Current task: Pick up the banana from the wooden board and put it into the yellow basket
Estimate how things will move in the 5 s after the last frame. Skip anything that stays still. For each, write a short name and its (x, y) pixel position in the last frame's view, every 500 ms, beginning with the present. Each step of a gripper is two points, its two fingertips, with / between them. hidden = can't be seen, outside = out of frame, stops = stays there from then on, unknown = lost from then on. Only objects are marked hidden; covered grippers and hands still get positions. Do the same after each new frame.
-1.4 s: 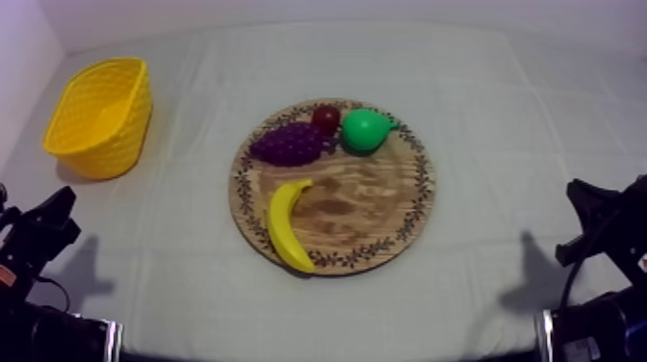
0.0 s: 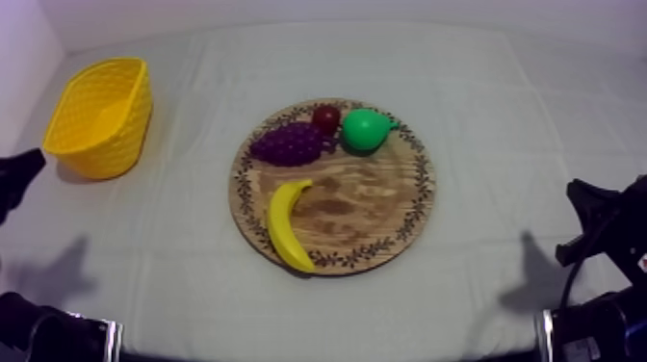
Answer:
robot's left gripper: (44, 163)/(44, 163) (48, 70)/(48, 70) (148, 80)/(148, 80) (205, 144)/(207, 144) (199, 170)/(209, 166) (183, 185)/(231, 168) (183, 192)/(235, 174) (206, 208)/(255, 199) (235, 219)/(281, 216) (255, 227)/(301, 226) (266, 236)/(294, 237)

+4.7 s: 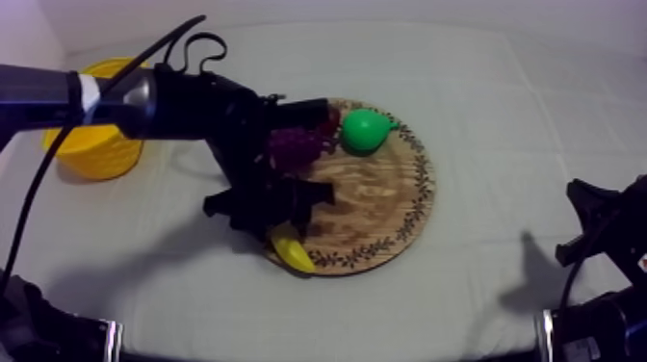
yellow banana: (287, 227) (293, 225) (261, 137) (150, 48) (93, 80) (88, 110) (90, 112) hidden hidden hidden hidden
robot's left gripper: (262, 229)/(303, 230) (270, 232)/(296, 234) (242, 154)/(270, 152) (134, 74)/(158, 65) (71, 100)/(91, 90) (80, 134)/(99, 125) (84, 134)/(106, 123) (88, 126)/(107, 118) (85, 104)/(85, 104) (56, 150)/(56, 150) (67, 196)/(67, 196)

